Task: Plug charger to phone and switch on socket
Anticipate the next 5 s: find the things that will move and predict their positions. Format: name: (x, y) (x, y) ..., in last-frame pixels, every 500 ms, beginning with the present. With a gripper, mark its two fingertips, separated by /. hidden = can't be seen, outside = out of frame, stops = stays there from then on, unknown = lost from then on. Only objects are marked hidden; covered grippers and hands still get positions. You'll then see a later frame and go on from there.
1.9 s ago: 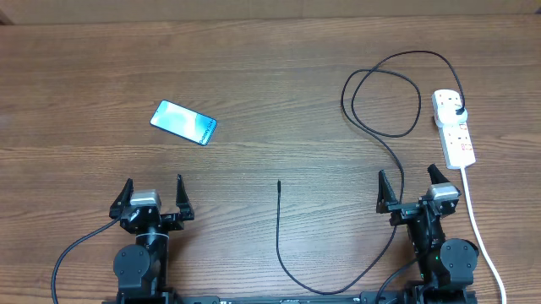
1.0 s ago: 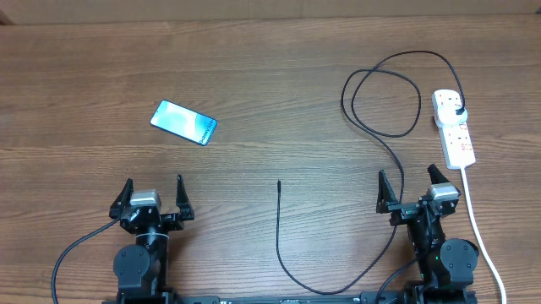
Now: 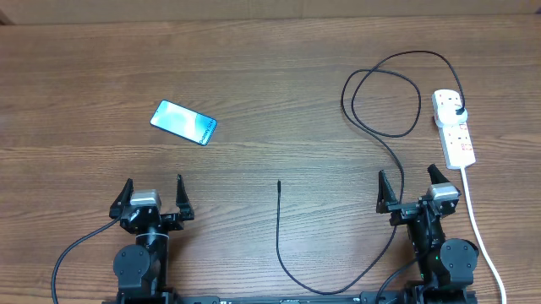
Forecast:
robot's left gripper: (133, 182)/(179, 177) (133, 182)/(179, 177) (133, 182)/(179, 177) (133, 182)/(179, 177) (133, 182)/(179, 177) (133, 182)/(179, 177) (133, 183)/(179, 179) (125, 165)/(173, 160) (104, 121)/(154, 108) (131, 132)/(175, 120) (139, 143)/(174, 117)

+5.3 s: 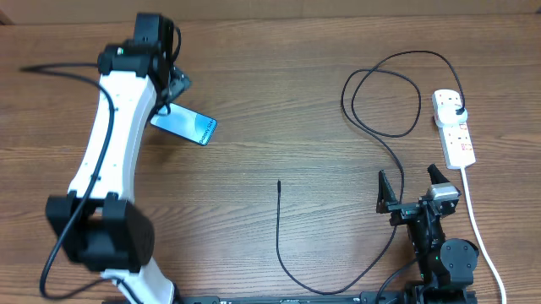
robot's left gripper: (138, 120)/(170, 90) (154, 110)/(182, 79) (172, 129)/(191, 97) (176, 131)/(194, 101) (177, 131)/(195, 101) (178, 135)/(195, 105) (179, 135)/(195, 104) (180, 139)/(196, 109) stops

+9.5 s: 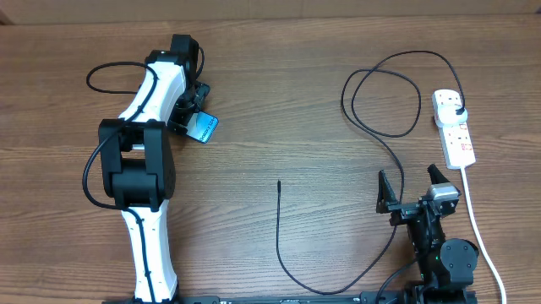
smartphone with blue screen: (185, 120) (186, 120) (187, 119) (188, 119) (188, 118) (188, 118) (188, 118) (188, 118) (191, 117) (202, 107) (215, 95)
robot's left gripper: (180, 135)/(196, 105) (181, 135)/(201, 106) (181, 135)/(200, 107) (183, 134)/(200, 108) (183, 133)/(200, 109) (184, 132)/(199, 110) (184, 132)/(199, 110) (184, 131)/(199, 110) (186, 130)/(201, 109) (189, 116)/(206, 96) (210, 106)/(226, 83)

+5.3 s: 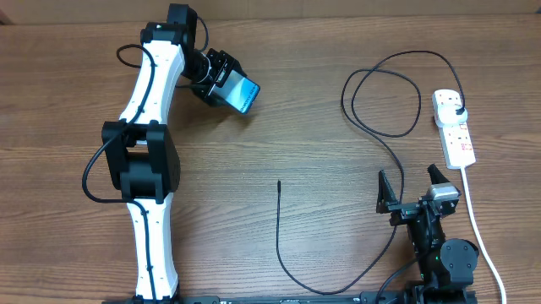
smartphone with blue screen: (234, 89) (253, 83) (263, 80) (266, 79) (266, 79) (266, 79) (268, 79) (271, 80) (271, 80) (271, 82) (267, 86)
robot's left gripper: (231, 100)/(245, 76) (255, 92)/(265, 64) (261, 89)/(268, 58) (263, 87)/(269, 56) (263, 87)/(269, 56) (263, 87)/(269, 56) (266, 88)/(272, 57) (269, 89)/(275, 58) (269, 89)/(275, 58) (269, 89)/(275, 58) (264, 91)/(274, 64)

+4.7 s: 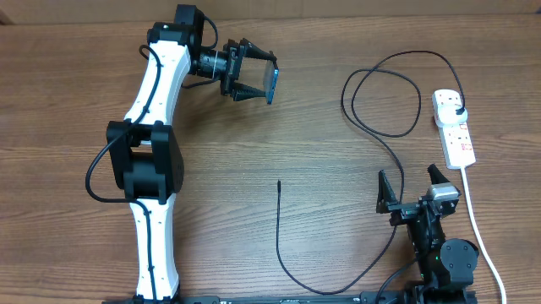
smartphone with blue screen: (270, 83) (265, 88) (259, 93) (261, 98) (261, 99) (259, 99) (263, 104) (267, 109) (276, 113) (291, 118) (305, 124)
robot's left gripper: (268, 89)/(275, 59) (262, 92)/(272, 66) (254, 100)/(268, 76) (255, 106)/(270, 82) (256, 107)/(271, 82) (254, 108)/(269, 83) (244, 114)/(261, 91) (252, 119)/(267, 96) (273, 123)/(289, 100) (291, 130)/(308, 107) (308, 136)/(326, 113)
robot's right gripper: (383, 173)/(429, 166) (383, 173)/(429, 166) (383, 173)/(429, 166) (377, 173)/(422, 162) (382, 167)/(428, 155) (355, 126)/(388, 115) (329, 118)/(341, 117) (309, 115)/(325, 126) (300, 119)/(322, 133) (305, 120)/(329, 136) (310, 123)/(335, 139)

